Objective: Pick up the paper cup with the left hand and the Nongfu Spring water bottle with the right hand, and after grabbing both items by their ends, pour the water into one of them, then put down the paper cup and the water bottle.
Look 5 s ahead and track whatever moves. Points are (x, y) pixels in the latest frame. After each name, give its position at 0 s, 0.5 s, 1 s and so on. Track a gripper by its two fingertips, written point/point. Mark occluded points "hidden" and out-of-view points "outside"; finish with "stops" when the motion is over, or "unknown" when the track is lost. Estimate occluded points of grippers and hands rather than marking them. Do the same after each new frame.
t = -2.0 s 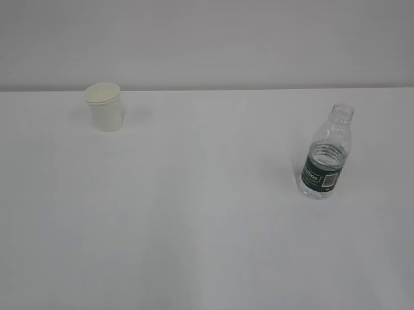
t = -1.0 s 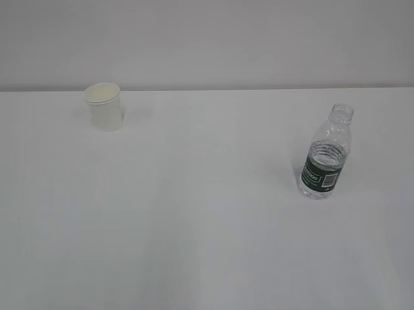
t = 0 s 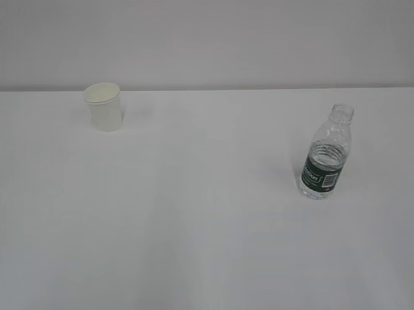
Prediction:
robot's left gripper: outside outside outside outside outside outside outside outside/(9, 100) (10, 118)/(36, 118) (20, 134)/(45, 135) (21, 135)/(46, 136)
robot's right gripper: outside outside outside outside outside outside outside (377, 148)/outside (360, 164)/(395, 162) (355, 201)/(386, 197) (340, 200)/(376, 194)

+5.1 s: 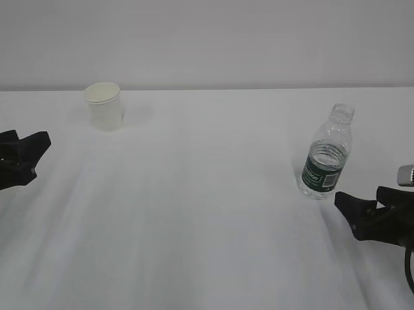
clear water bottle with green label: (327, 155) (327, 155) (327, 155) (327, 155) (327, 155) (328, 154) (323, 156) (315, 159) (317, 158) stops
robot's right gripper: (337, 200)/(374, 194) (332, 191)/(367, 185) (324, 185)/(357, 179) (316, 180)/(348, 174) (306, 176)/(336, 171) (304, 165)/(333, 160) (290, 170)/(317, 164) (283, 173)/(310, 167) (287, 173)/(313, 168) (288, 173)/(313, 167) (288, 170)/(314, 164)

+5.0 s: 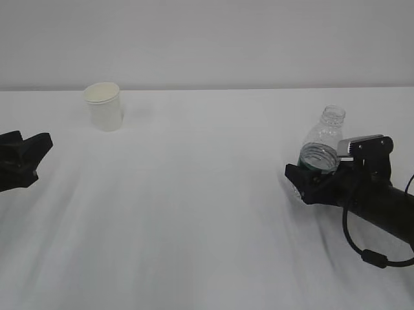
clear water bottle with green label: (318, 157) (319, 156) (321, 154) (321, 154) (334, 149) (340, 148) (345, 149) (356, 147) (365, 149) (368, 150) (368, 150)
robot's left gripper: (24, 136)/(48, 138) (24, 136)/(48, 138) (24, 136)/(48, 138) (24, 136)/(48, 138) (24, 136)/(48, 138) (25, 136)/(48, 138) (25, 136)/(47, 138) (26, 138)/(48, 139) (44, 139)/(65, 140) (46, 118)/(80, 120) (69, 133)/(101, 138)
robot's right gripper: (288, 170)/(314, 164) (290, 170)/(314, 164) (292, 169)/(314, 164) (295, 169)/(315, 162) (304, 162)/(326, 155) (312, 161)/(333, 155) (314, 169)/(335, 162) (328, 160)/(350, 153) (334, 165)/(357, 158) stops

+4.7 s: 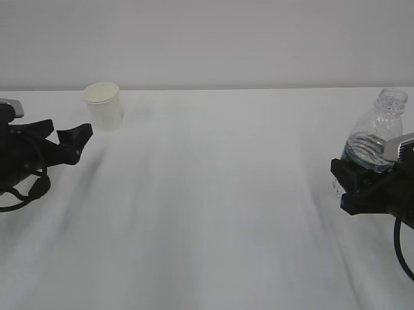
robot's left gripper: (57, 126)/(90, 129) (80, 139)/(110, 145) (87, 134)/(116, 139) (87, 124)/(116, 129) (90, 127)/(116, 131) (94, 114)/(122, 120) (94, 99)/(122, 106) (95, 104)/(123, 109) (95, 97)/(123, 101) (97, 104)/(124, 108) (101, 100)/(127, 104)

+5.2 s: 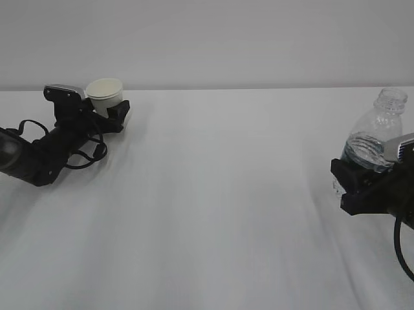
white paper cup: (107, 102) (108, 101) (109, 101) (113, 102) (112, 92) (116, 91) (144, 118) (192, 143) (243, 165) (253, 170) (271, 172)
clear water bottle with green label: (368, 150) (368, 150) (368, 150) (368, 150) (369, 150) (370, 149) (370, 150) (376, 140) (384, 128) (407, 124) (413, 121)
robot's left gripper: (102, 99)/(128, 103) (104, 101)/(125, 104) (105, 100)/(125, 103) (111, 101)/(128, 105) (112, 93)/(129, 98) (113, 89)/(130, 94) (148, 117)/(159, 126) (222, 157)/(229, 173) (246, 163)/(254, 180) (251, 166)/(259, 183) (276, 174)/(283, 194)
robot's right gripper: (334, 165)/(357, 158) (334, 165)/(357, 158) (334, 165)/(357, 158) (334, 165)/(357, 158) (335, 165)/(358, 158) (336, 164)/(359, 157) (336, 164)/(360, 157) (331, 164)/(353, 156) (346, 142)/(370, 134) (368, 144)/(395, 136) (396, 136)/outside

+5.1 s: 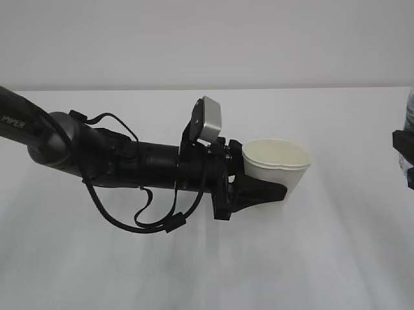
white paper cup: (274, 172) (279, 175) (300, 188) (304, 178) (311, 173) (320, 176) (323, 177) (325, 178) (328, 179) (328, 180) (334, 185)
clear water bottle with green label: (413, 120) (413, 126) (413, 133) (413, 129) (413, 127) (413, 128) (413, 134) (413, 140) (413, 145) (413, 138) (413, 138)
robot's left gripper: (278, 171)/(285, 192) (282, 172)/(288, 195) (303, 184)/(309, 210) (303, 171)/(311, 195) (321, 172)/(329, 198) (324, 173)/(333, 198) (329, 176)/(338, 202) (330, 175)/(339, 201) (330, 176)/(339, 201) (330, 176)/(339, 201) (339, 183)/(348, 210)
robot's right gripper: (396, 138)/outside (393, 149)/outside (399, 160)/outside (413, 158)/outside (413, 159)/outside outside outside outside outside outside outside

